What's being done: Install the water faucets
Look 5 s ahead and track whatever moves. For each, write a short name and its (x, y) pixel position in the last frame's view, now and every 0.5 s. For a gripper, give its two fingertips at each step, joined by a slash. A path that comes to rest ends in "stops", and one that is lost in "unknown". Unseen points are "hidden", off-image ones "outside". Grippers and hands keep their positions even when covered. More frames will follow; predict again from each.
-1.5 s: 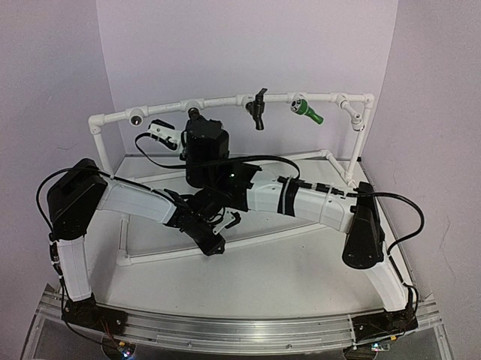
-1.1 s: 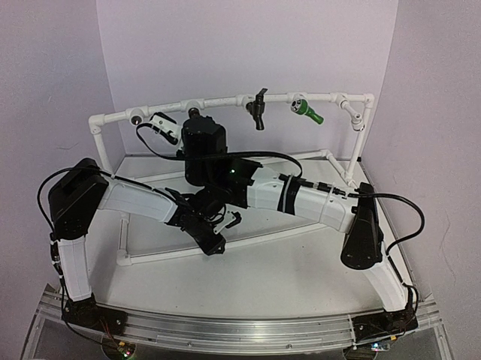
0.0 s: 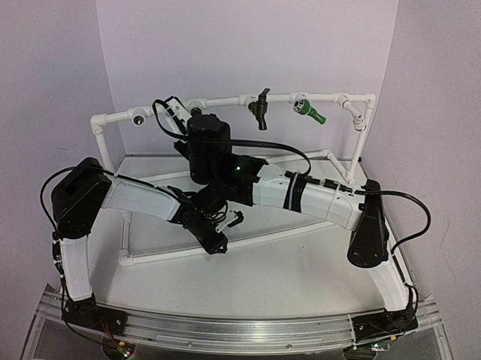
robot's right gripper: (191, 120)/(197, 115) (189, 120)/(197, 116) (189, 118)/(197, 116) (190, 117)/(198, 117) (190, 115)/(198, 117) (190, 115)/(197, 118) (190, 112)/(194, 117) (191, 112)/(194, 118) (192, 113)/(196, 120) (194, 104)/(199, 118) (187, 111)/(202, 136)

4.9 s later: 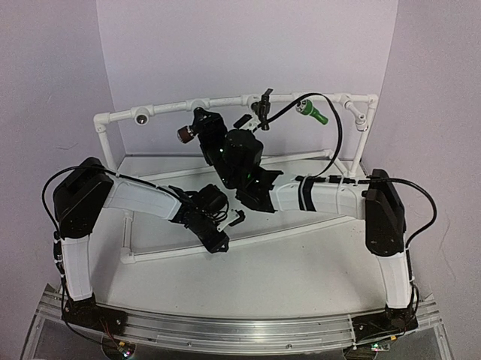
brown faucet: (195, 128) (195, 128) (195, 128) (197, 128) (198, 128) (198, 128) (198, 127) (198, 126) (198, 125) (199, 122) (201, 118)
robot's right gripper: (192, 110)/(202, 132) (180, 116)/(199, 140) (161, 171)/(199, 160) (198, 172)/(201, 131) (207, 153)/(193, 124) (201, 141)/(188, 116) (198, 135)/(188, 117) (195, 126)/(190, 116) (195, 125)/(192, 115) (192, 122)/(195, 112) (190, 118)/(199, 111)

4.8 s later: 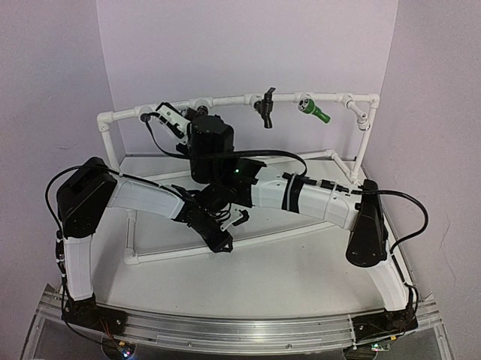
brown faucet: (200, 119) (204, 116) (211, 119) (217, 123) (219, 123) (219, 123) (219, 123) (219, 123) (218, 123) (217, 124) hidden
robot's right gripper: (191, 120)/(198, 111) (194, 111)/(206, 111) (201, 115)/(205, 119) (205, 116)/(208, 121) (195, 118)/(217, 136) (168, 188)/(206, 166) (204, 182)/(201, 145) (220, 135)/(210, 104) (214, 128)/(208, 113) (210, 121)/(210, 113) (203, 120)/(212, 117)

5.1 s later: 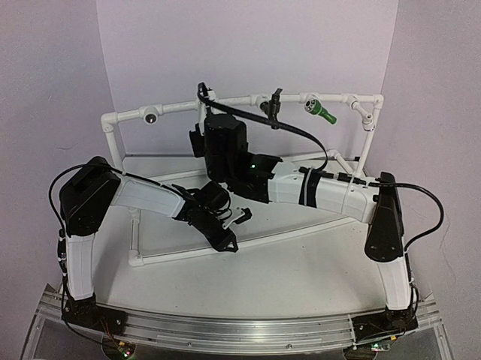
brown faucet: hidden (211, 128) (213, 129) (214, 130) (214, 130) (214, 130) (214, 130) (213, 127) (211, 123) (219, 119) (226, 119)
robot's right gripper: (203, 119)/(212, 117) (203, 116)/(209, 121) (208, 118)/(212, 123) (204, 120)/(230, 129) (202, 174)/(232, 142) (216, 159)/(206, 127) (221, 138)/(208, 112) (214, 126)/(210, 113) (211, 121)/(215, 113) (212, 116)/(222, 117) (211, 115)/(219, 119)

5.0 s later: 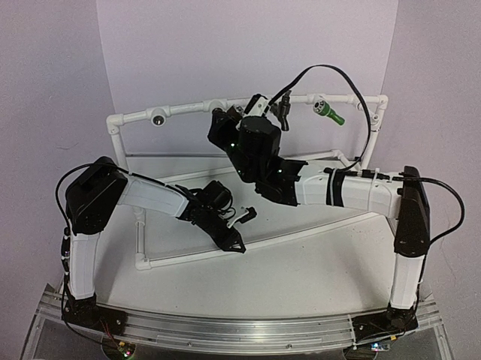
brown faucet: (226, 119) (228, 121) (228, 121) (228, 121) (228, 123) (225, 126) (223, 128) (221, 130) stops
robot's right gripper: (213, 114)/(219, 119) (198, 145)/(225, 144) (209, 181)/(229, 145) (217, 155)/(208, 123) (223, 129)/(220, 106) (219, 120)/(221, 113) (217, 121)/(226, 119) (216, 115)/(221, 120) (224, 120)/(239, 130) (215, 135)/(248, 111) (219, 168)/(208, 135)

